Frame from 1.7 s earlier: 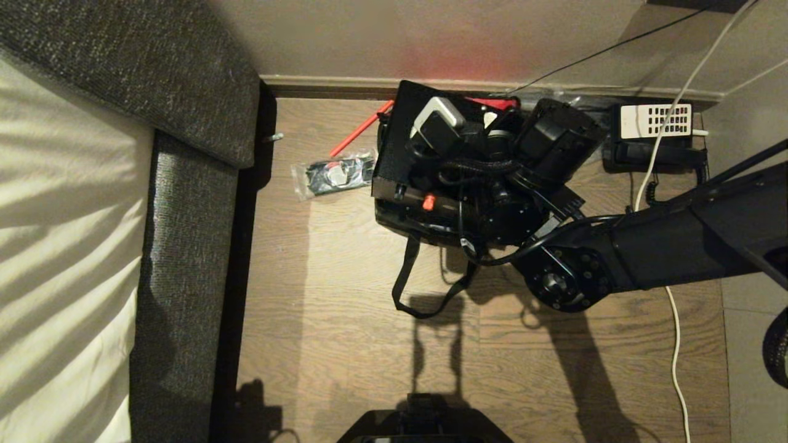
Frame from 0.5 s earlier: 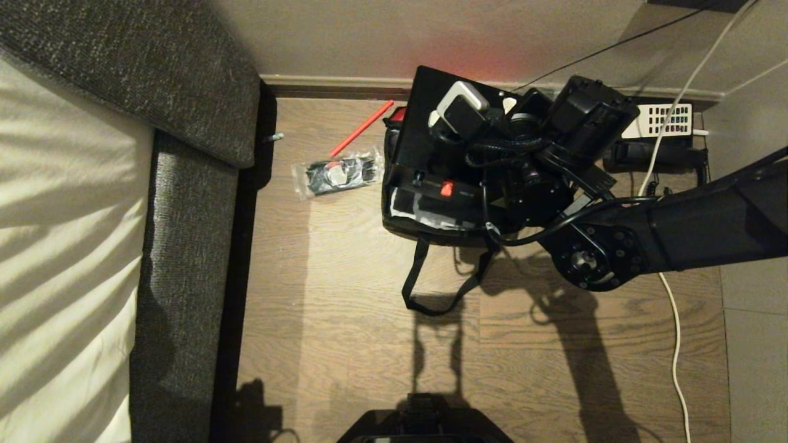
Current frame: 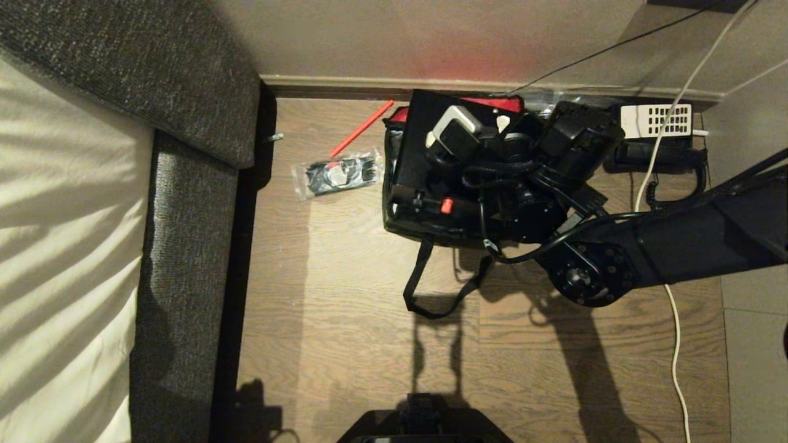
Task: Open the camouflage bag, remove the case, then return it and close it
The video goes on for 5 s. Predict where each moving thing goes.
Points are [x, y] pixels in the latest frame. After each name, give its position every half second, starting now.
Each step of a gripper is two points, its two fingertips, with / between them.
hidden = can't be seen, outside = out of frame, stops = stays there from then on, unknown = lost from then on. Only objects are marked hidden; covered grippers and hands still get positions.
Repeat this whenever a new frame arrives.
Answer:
black case with handle: [469, 156] [466, 163] [466, 168] [466, 178] [465, 188] [465, 195] stops
camouflage bag with red lining: [458, 175] [458, 176] [459, 175] [462, 179] [464, 183] [465, 188] stops
robot's right gripper: [495, 111]/[501, 104] [490, 121]/[495, 115] [488, 127]/[493, 122] [486, 139]/[490, 134] [475, 154]/[479, 149] [468, 165]/[472, 160] [463, 176]/[476, 160] [464, 181]/[491, 147] [516, 164]/[527, 153] [555, 182]/[556, 182] [577, 182]/[579, 181]

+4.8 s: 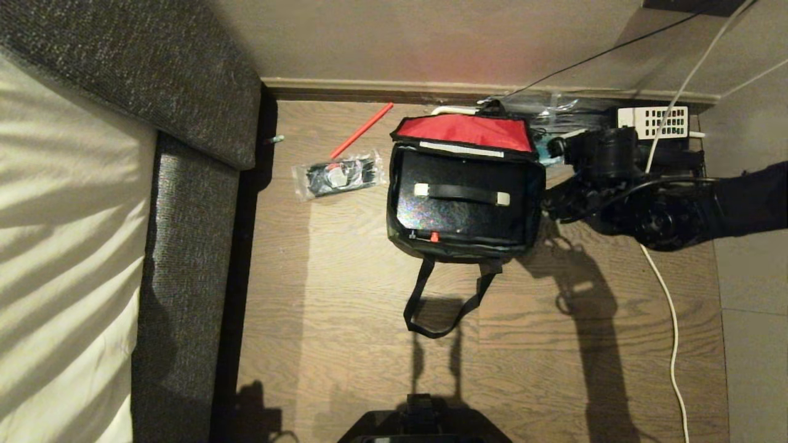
robot's right gripper: [572, 189]/[573, 189] [582, 174]/[583, 174] [576, 166]/[577, 167] [559, 154]/[566, 158] [553, 154]/[579, 173] [548, 122]/[565, 157] [535, 121]/[549, 159] [527, 118]/[537, 155] [526, 126]/[530, 142] [527, 135]/[528, 137] [534, 129]/[534, 130]

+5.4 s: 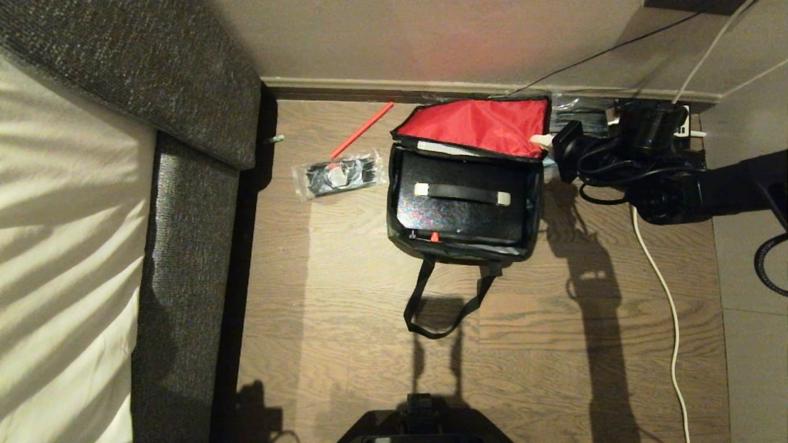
robot's right gripper: [535, 133]/[536, 135] [531, 149]/[531, 151] [524, 169]/[525, 170] [524, 182]/[526, 182] [528, 183]/[530, 184] [522, 172]/[523, 173] [519, 179]/[520, 180] [523, 174]/[524, 175] [524, 176]/[525, 177] [521, 170]/[522, 170] [518, 173]/[518, 174]

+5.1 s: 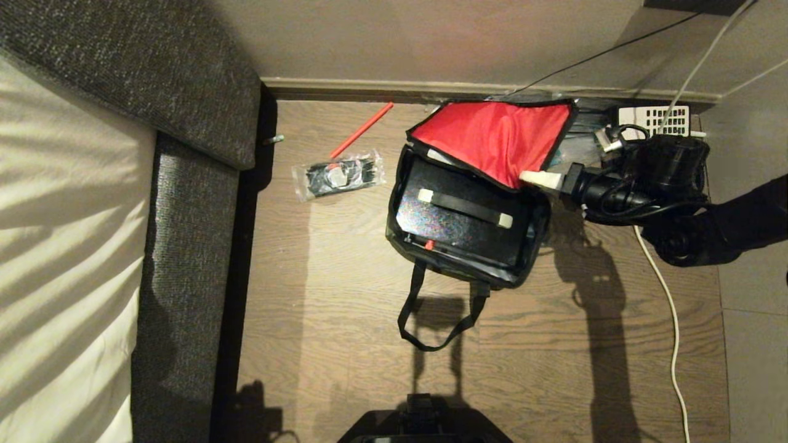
black case with handle: [463, 214] [462, 218] [459, 221] [459, 223] [457, 226] [452, 234] stops
camouflage bag with red lining: [474, 193] [475, 193] [475, 192] [476, 191] [474, 194] [469, 206] [470, 207] [470, 209] [469, 215] [467, 220] [466, 224]
robot's right gripper: [521, 173]/[522, 173] [524, 179]/[524, 179] [521, 195]/[521, 195] [515, 224]/[516, 223] [510, 234]/[510, 232] [499, 243]/[499, 241] [500, 244]/[501, 242] [502, 239]/[503, 237] [506, 222]/[506, 221] [510, 218]/[511, 217] [512, 215]/[513, 214]

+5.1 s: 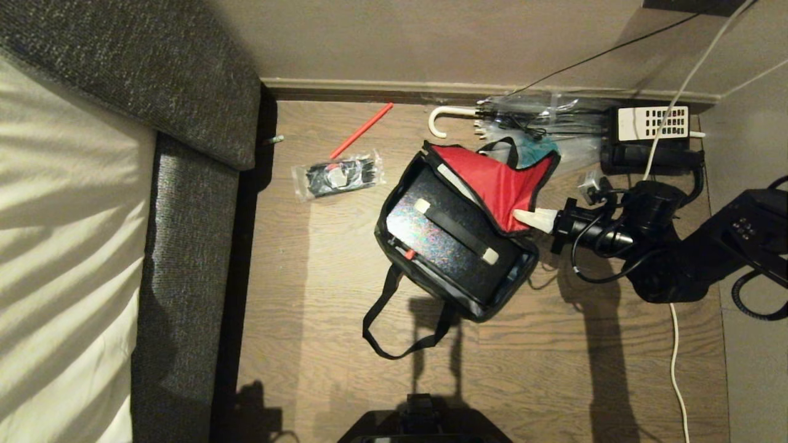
black case with handle: [452, 234] [452, 234] [452, 234] [452, 234] [452, 234] [452, 234] [452, 234] [452, 234] [452, 234] [454, 230] [464, 215]
robot's right gripper: [514, 213]/[515, 211] [523, 215]/[528, 205] [552, 211]/[561, 190] [596, 220]/[600, 201] [610, 260]/[600, 256] [587, 261]/[585, 261] [540, 293]/[540, 293] [505, 324]/[506, 324] [478, 325]/[478, 324] [469, 290]/[470, 290] [487, 269]/[488, 268]

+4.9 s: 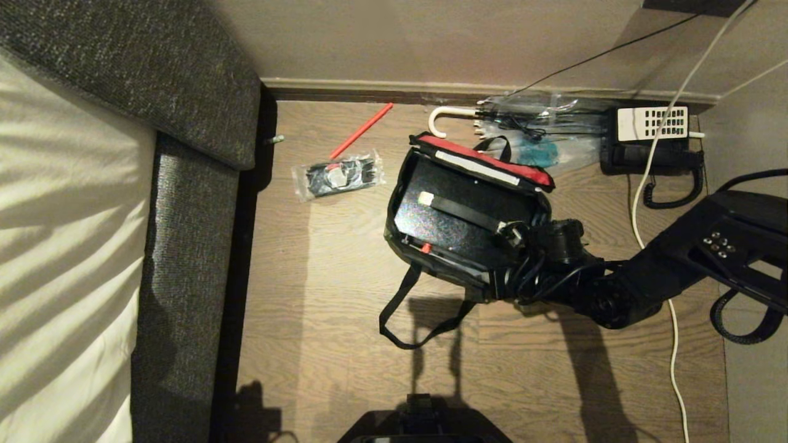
black case with handle: [463, 218] [468, 206] [471, 201] stops
camouflage bag with red lining: [468, 215] [473, 204] stops
robot's right gripper: [484, 273]/[485, 273] [497, 250]/[497, 250] [505, 237]/[506, 237] [505, 246]/[506, 245] [507, 224]/[508, 224] [600, 222]/[601, 221] [781, 346]/[783, 345] outside outside stops

